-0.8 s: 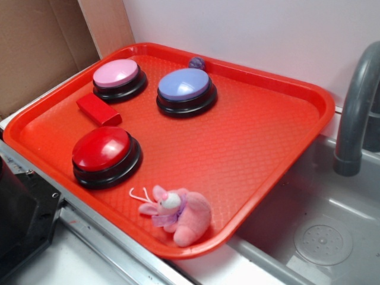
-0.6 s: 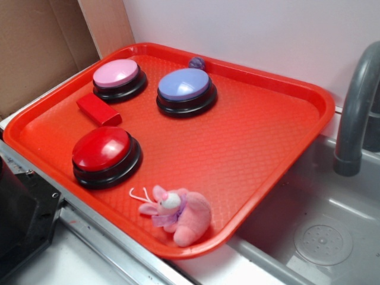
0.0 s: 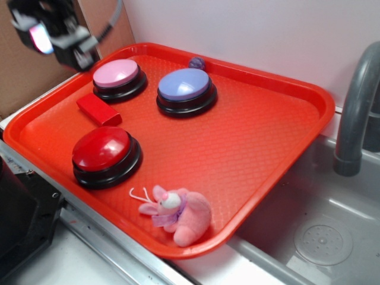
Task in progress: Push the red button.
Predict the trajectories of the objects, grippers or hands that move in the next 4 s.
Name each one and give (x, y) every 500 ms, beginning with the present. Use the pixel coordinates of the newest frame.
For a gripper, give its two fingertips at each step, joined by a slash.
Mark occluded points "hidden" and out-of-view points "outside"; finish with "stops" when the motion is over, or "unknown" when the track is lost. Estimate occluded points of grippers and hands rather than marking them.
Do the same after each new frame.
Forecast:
robot's right gripper: (49, 49)/(81, 63) (92, 108)/(122, 124) (101, 129)/(130, 149) (87, 128)/(114, 149) (79, 94)/(106, 114) (68, 85)/(95, 104) (56, 75)/(84, 90) (52, 67)/(83, 82) (49, 57)/(81, 71)

